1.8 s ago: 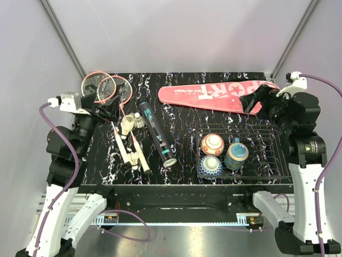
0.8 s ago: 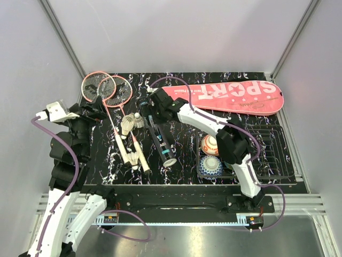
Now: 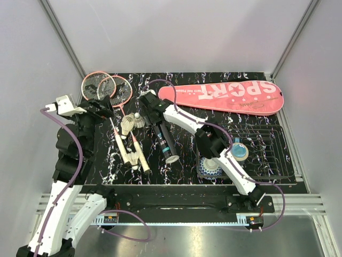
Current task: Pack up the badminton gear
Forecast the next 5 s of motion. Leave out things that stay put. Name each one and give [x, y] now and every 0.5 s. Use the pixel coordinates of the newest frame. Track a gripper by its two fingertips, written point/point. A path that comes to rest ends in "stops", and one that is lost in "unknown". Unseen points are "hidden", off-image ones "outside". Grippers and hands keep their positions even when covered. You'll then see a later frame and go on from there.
black shuttlecock tube: [159, 130] [162, 130] [158, 133] [158, 135] [158, 136] [158, 137] [157, 137] [154, 135] [152, 131] [152, 128] [159, 128]
clear round tube lid: hidden [131, 102] [121, 118] [121, 122] [123, 123] [124, 124] [121, 126] [117, 130] [116, 131] [112, 130] hidden
robot's left gripper: [88, 101]/[108, 95] [92, 105]/[111, 98] [97, 129]/[114, 125] [118, 133]/[125, 132] [126, 131]/[130, 132] [126, 131]/[132, 132] [128, 130]/[129, 130] [125, 133]/[125, 133] [125, 136]/[125, 136] [121, 135]/[121, 135] [101, 128]/[101, 128]
robot's right gripper: [151, 122]/[161, 118] [149, 126]/[157, 117] [145, 138]/[146, 125] [148, 146]/[146, 132] [149, 146]/[146, 133] [149, 147]/[147, 133] [149, 147]/[147, 133] [138, 141]/[140, 124] [128, 139]/[129, 124] [127, 135]/[129, 120] [141, 128]/[146, 114]

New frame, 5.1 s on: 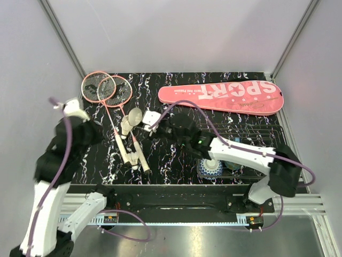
black shuttlecock tube: [162, 128] [164, 130] [166, 130] [166, 131] [166, 131] [166, 131] [166, 131] [165, 132] [165, 135] stops
white feather shuttlecock: [127, 127] [127, 127] [127, 127] [127, 127] [127, 128] [126, 127] [128, 120] [130, 119] [134, 125] [139, 129] [142, 130]
robot's left gripper: [103, 126]/[103, 126] [98, 130]/[98, 130] [95, 134]/[100, 130] [105, 127]/[118, 119] [116, 130]/[128, 121] [122, 127]/[122, 127] [114, 110]/[114, 110] [126, 117]/[126, 117] [129, 119]/[129, 119] [132, 123]/[138, 125] [138, 128]/[148, 132]
robot's right gripper: [142, 127]/[148, 113] [146, 130]/[153, 115] [149, 131]/[155, 116] [149, 132]/[155, 117] [149, 132]/[155, 117] [149, 132]/[155, 117] [148, 132]/[154, 118] [148, 134]/[154, 119] [148, 139]/[152, 123] [147, 141]/[151, 125] [147, 142]/[150, 126]

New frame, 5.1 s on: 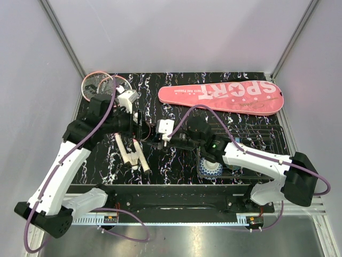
black shuttlecock tube: [165, 136] [165, 136] [167, 131] [168, 131] [168, 131] [168, 131] [167, 132] [169, 131] [176, 130] [173, 133] [177, 136]
white feather shuttlecock: [143, 131] [143, 131] [147, 117] [149, 117] [150, 117] [150, 117] [148, 119] [151, 117] [164, 110] [160, 113] [167, 118]
white feather shuttlecock: [133, 160] [133, 160] [133, 160] [133, 160] [132, 156] [127, 138] [140, 121] [191, 119] hidden hidden hidden
robot's left gripper: [142, 130]/[154, 133] [128, 124]/[144, 128] [98, 137]/[115, 125] [114, 158]/[124, 141] [130, 164]/[134, 155] [120, 136]/[120, 136] [127, 110]/[127, 110] [122, 125]/[132, 120] [143, 124]/[152, 120] [176, 111]/[186, 109] [188, 118]/[202, 119]
robot's right gripper: [148, 142]/[151, 126] [149, 141]/[152, 125] [150, 131]/[157, 116] [151, 130]/[158, 115] [152, 131]/[159, 116] [151, 131]/[158, 116] [150, 133]/[156, 118] [153, 131]/[160, 116] [161, 125]/[171, 112] [157, 131]/[165, 116] [163, 135]/[170, 119]

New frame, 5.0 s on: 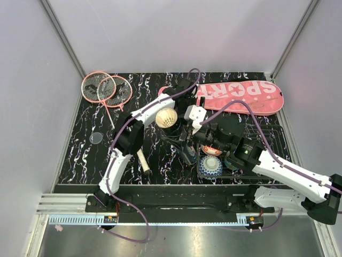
black shuttlecock tube: [177, 136] [179, 137] [179, 137] [175, 139] [174, 139] [174, 138] [175, 138] [175, 138] [170, 137] [158, 124] [155, 123]
white feather shuttlecock: [167, 118] [172, 120] [172, 121] [164, 121] [161, 119] [162, 116] [164, 115] [162, 116] [151, 114] [132, 105] [131, 105]
white feather shuttlecock: hidden hidden hidden hidden hidden hidden hidden hidden [150, 102] [115, 95] [126, 98]
robot's left gripper: [188, 118]/[202, 119] [190, 122]/[203, 124] [192, 128]/[192, 128] [173, 116]/[173, 116] [159, 108]/[171, 104] [182, 123]/[193, 119] [183, 129]/[194, 126] [186, 131]/[186, 131] [143, 99]/[143, 99] [106, 88]/[106, 88] [122, 92]/[122, 92]
robot's right gripper: [162, 135]/[169, 119] [166, 136]/[173, 120] [166, 137]/[173, 121] [161, 138]/[168, 122] [154, 129]/[162, 115] [156, 131]/[164, 118] [161, 133]/[169, 119] [162, 134]/[170, 120] [152, 132]/[159, 119] [139, 121]/[144, 108] [135, 122]/[139, 108]

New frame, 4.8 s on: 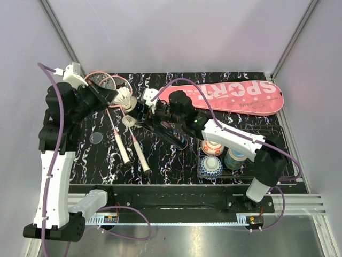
black shuttlecock tube: [156, 123] [154, 124] [155, 124] [158, 124] [163, 124] [166, 124] [169, 125] [169, 125] [169, 126] [169, 126] [167, 121]
white feather shuttlecock: [123, 98] [130, 99] [134, 103] [138, 105] [145, 100] [150, 100] [155, 101] [156, 101] [155, 103] [151, 105] [145, 108]
white feather shuttlecock: [129, 119] [129, 119] [129, 119] [129, 119] [129, 119] [129, 118] [129, 117] [130, 114] [127, 104] [124, 87] [124, 95]
robot's left gripper: [116, 91]/[116, 91] [116, 99]/[129, 94] [131, 105]/[140, 103] [123, 107]/[138, 105] [107, 112]/[120, 102] [119, 126]/[126, 122] [122, 116]/[131, 115] [127, 116]/[128, 116] [121, 111]/[121, 111] [119, 92]/[119, 92] [116, 102]/[116, 102]
robot's right gripper: [136, 122]/[141, 108] [134, 120]/[139, 106] [137, 123]/[141, 109] [141, 124]/[145, 109] [147, 118]/[155, 105] [153, 117]/[161, 104] [153, 119]/[161, 105] [154, 120]/[162, 106] [154, 120]/[162, 107] [153, 122]/[160, 109] [150, 125]/[155, 110]

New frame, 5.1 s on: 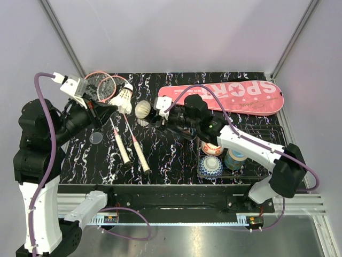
black shuttlecock tube: [166, 120] [167, 115] [171, 109] [174, 108] [170, 112] [168, 115] [166, 127] [166, 130] [168, 128] [169, 128] [174, 129]
white feather shuttlecock: [123, 99] [129, 109] [137, 117] [141, 120] [139, 122] [139, 119] [139, 123] [141, 122] [146, 119] [162, 106] [171, 106]
robot's left gripper: [117, 105]/[117, 105] [123, 114]/[123, 114] [130, 123]/[130, 123] [136, 124]/[136, 124] [135, 117]/[142, 118] [134, 115]/[146, 118] [121, 112]/[139, 117] [132, 113]/[144, 118] [132, 112]/[149, 117] [102, 101]/[121, 96] [134, 114]/[148, 111]
robot's right gripper: [149, 123]/[153, 108] [149, 120]/[152, 104] [154, 116]/[155, 100] [154, 121]/[154, 105] [150, 124]/[151, 109] [143, 123]/[145, 107] [139, 131]/[143, 115] [140, 132]/[145, 116] [143, 130]/[149, 114] [155, 121]/[165, 109] [162, 121]/[173, 110]

